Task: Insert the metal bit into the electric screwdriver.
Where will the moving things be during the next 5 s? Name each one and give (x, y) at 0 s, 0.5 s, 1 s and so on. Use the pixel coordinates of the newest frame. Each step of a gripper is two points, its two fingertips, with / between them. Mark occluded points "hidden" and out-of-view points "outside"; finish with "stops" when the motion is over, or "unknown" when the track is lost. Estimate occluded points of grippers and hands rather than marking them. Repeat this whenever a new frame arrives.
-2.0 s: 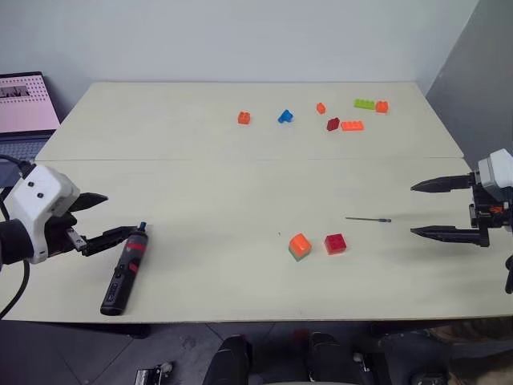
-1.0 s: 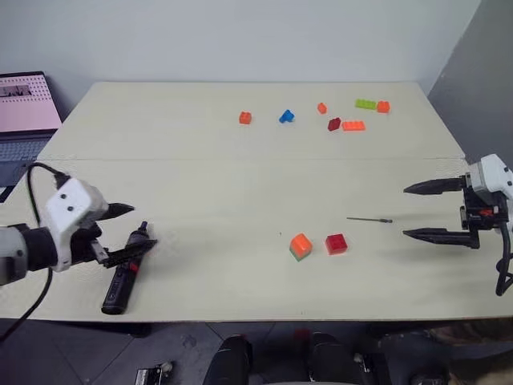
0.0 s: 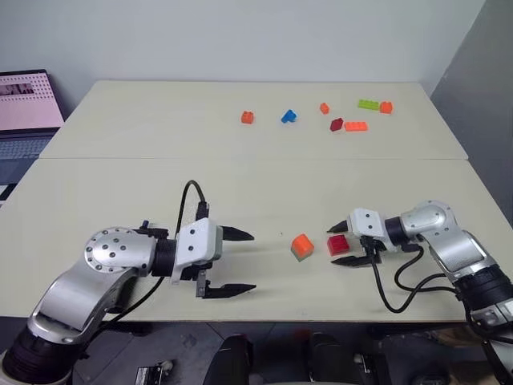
red toy block: (335, 244) (378, 220) (424, 209) (445, 216) (448, 217) hidden hidden (448, 217) hidden hidden (448, 217)
orange and green toy block: (300, 247) (300, 247) (300, 247) (300, 247) (300, 247) (302, 247) (307, 245) (312, 244) (358, 234) (415, 237) (460, 239)
left gripper: (255, 238)/(257, 286) (273, 220)/(281, 266) (289, 208)/(300, 253) (292, 213)/(301, 257) (271, 223)/(280, 266) (249, 234)/(257, 276) (255, 235)/(262, 279) (260, 236)/(267, 281) (274, 230)/(282, 275) (288, 230)/(295, 276) (300, 229)/(305, 277)
right gripper: (326, 232)/(330, 261) (374, 210)/(369, 230) (426, 201)/(412, 213) (443, 207)/(433, 216) (418, 204)/(407, 219) (371, 207)/(363, 242) (343, 218)/(340, 246) (315, 229)/(317, 250) (358, 223)/(351, 241) (417, 228)/(398, 244) (465, 232)/(437, 247)

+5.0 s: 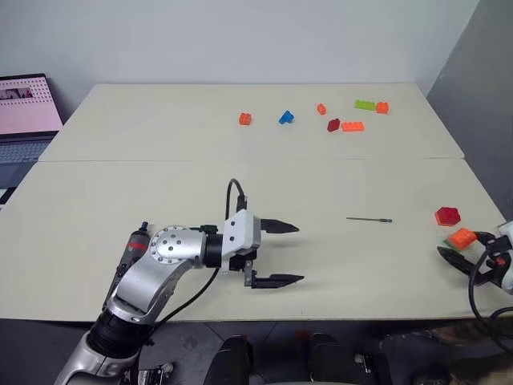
black electric screwdriver: (126, 271) (126, 271) (126, 271) (126, 271) (126, 271) (126, 271) (126, 271) (126, 271) (127, 267) (236, 192) (297, 175)
left gripper: (300, 229)/(305, 277) (289, 212)/(299, 256) (202, 188)/(228, 217) (125, 219)/(152, 229) (125, 229)/(154, 239) (122, 238)/(161, 246) (122, 232)/(161, 240) (127, 230)/(154, 237) (130, 228)/(152, 234) (244, 159)/(265, 171) (305, 144)/(324, 155)
right gripper: (465, 232)/(437, 247) (494, 195)/(459, 217) (392, 178)/(379, 216) (313, 187)/(319, 232) (289, 194)/(301, 243) (284, 196)/(299, 248) (283, 190)/(300, 245) (286, 190)/(302, 245) (290, 195)/(305, 249) (315, 176)/(321, 228) (340, 156)/(333, 206)

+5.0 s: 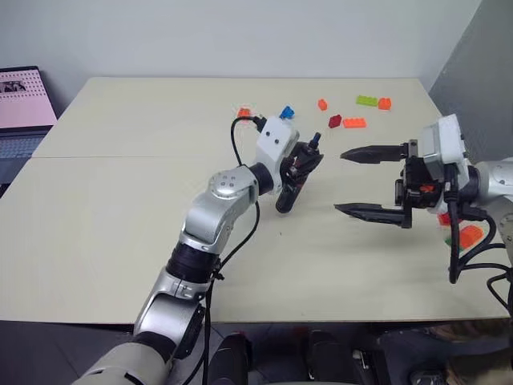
black electric screwdriver: (297, 175) (282, 186) (282, 185) (287, 184) (295, 193) (292, 198) (289, 198) (287, 195) (285, 192) (288, 193) (291, 194)
metal screwdriver bit: (369, 219) (369, 219) (369, 219) (369, 219) (369, 219) (369, 219) (363, 201) (347, 157) (332, 112) (322, 104) (318, 99)
left gripper: (305, 144)/(324, 155) (282, 157)/(301, 166) (280, 158)/(298, 168) (286, 157)/(305, 168) (294, 168)/(312, 180) (291, 173)/(308, 188) (288, 173)/(305, 187) (286, 170)/(304, 182) (285, 166)/(302, 176) (287, 165)/(305, 177) (289, 165)/(308, 178)
right gripper: (340, 156)/(333, 206) (362, 147)/(354, 197) (365, 163)/(360, 207) (368, 185)/(366, 222) (375, 204)/(378, 235) (373, 212)/(374, 229) (366, 199)/(366, 206) (348, 160)/(347, 166) (329, 121)/(329, 126) (320, 117)/(318, 121) (315, 113)/(314, 117)

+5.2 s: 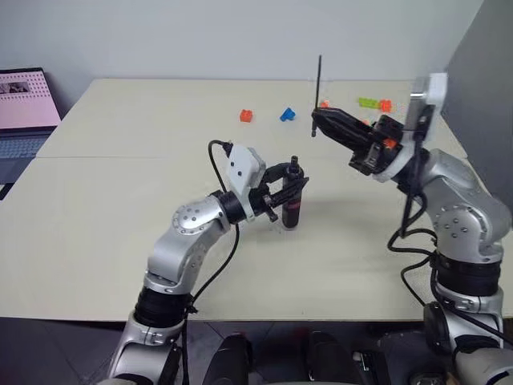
black electric screwdriver: (292, 194) (289, 203) (289, 209) stops
metal screwdriver bit: (317, 96) (310, 118) (293, 140) (290, 148) (291, 150) (301, 153) (303, 155) (298, 156) (293, 159) stops
left gripper: (289, 165)/(309, 178) (288, 175)/(306, 190) (289, 181)/(306, 198) (289, 181)/(306, 198) (289, 182)/(306, 199) stops
right gripper: (313, 111)/(312, 115) (306, 132)/(305, 136) (290, 152)/(289, 156) (289, 156)/(287, 160) (289, 158)/(288, 163) (295, 161)/(294, 165) (296, 163)/(295, 167) (293, 165)/(292, 170) (290, 169)/(289, 177) (289, 164)/(286, 188) (292, 148)/(287, 188)

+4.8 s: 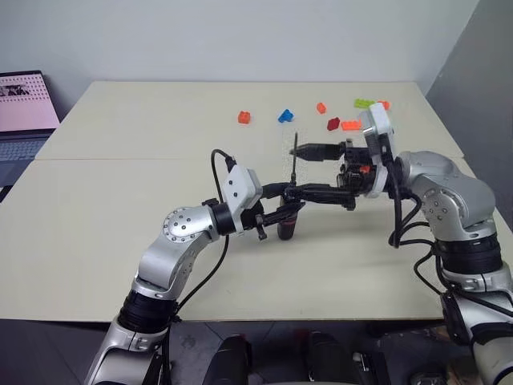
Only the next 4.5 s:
black electric screwdriver: (289, 211) (289, 211) (289, 211) (289, 211) (289, 212) (264, 195) (231, 173) (238, 183) (244, 192) (249, 197)
metal screwdriver bit: (294, 159) (294, 159) (294, 159) (296, 157) (298, 163) (292, 159) (285, 157) (292, 177) (300, 197) (307, 208)
left gripper: (289, 185)/(305, 203) (289, 185)/(305, 203) (289, 185)/(305, 203) (289, 185)/(306, 203) (291, 185)/(307, 204) (273, 174)/(287, 191) (248, 157)/(258, 176) (241, 155)/(252, 180) (234, 152)/(246, 185) (216, 156)/(228, 191)
right gripper: (289, 152)/(285, 192) (295, 144)/(290, 181) (288, 158)/(288, 174) (287, 163)/(287, 167) (288, 168)/(288, 178) (322, 157)/(317, 180) (368, 144)/(357, 177) (370, 145)/(359, 180) (371, 145)/(362, 182) (374, 148)/(366, 184)

